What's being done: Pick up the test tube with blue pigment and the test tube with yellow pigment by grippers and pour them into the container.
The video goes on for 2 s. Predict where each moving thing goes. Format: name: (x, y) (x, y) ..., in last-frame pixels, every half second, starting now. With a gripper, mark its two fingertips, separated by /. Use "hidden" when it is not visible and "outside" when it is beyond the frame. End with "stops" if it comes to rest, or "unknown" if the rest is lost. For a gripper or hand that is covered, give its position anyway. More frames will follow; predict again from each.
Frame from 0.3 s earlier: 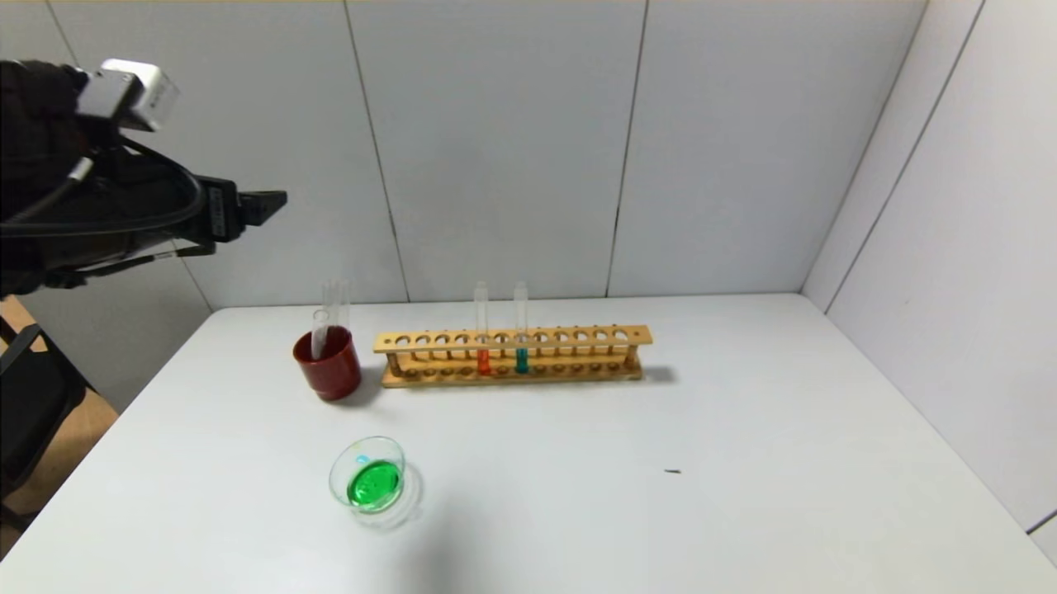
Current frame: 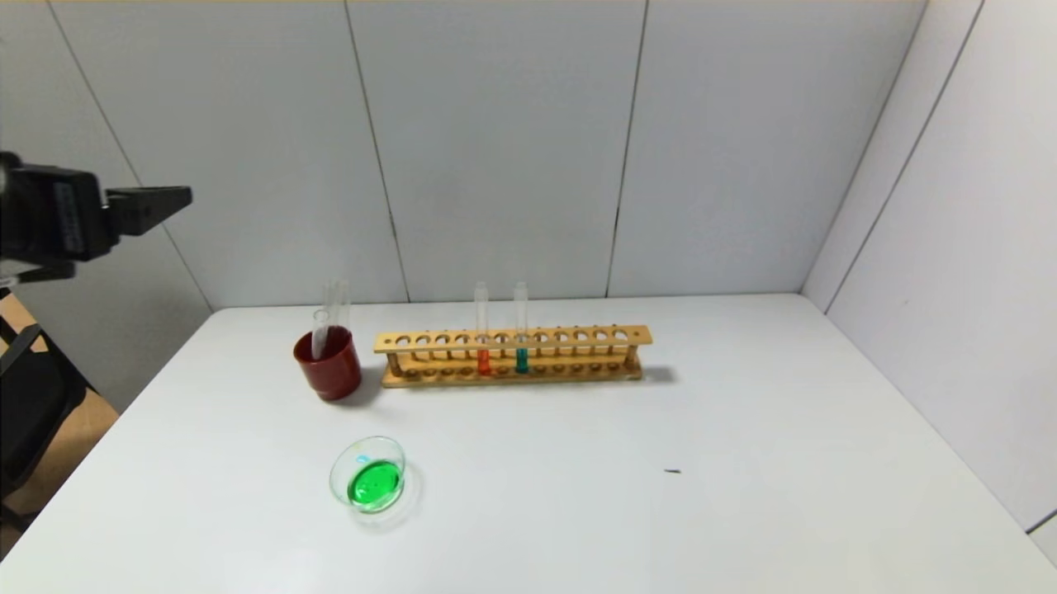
robot's left gripper: (67, 180)/(186, 195) outside/(1, 427) outside outside outside

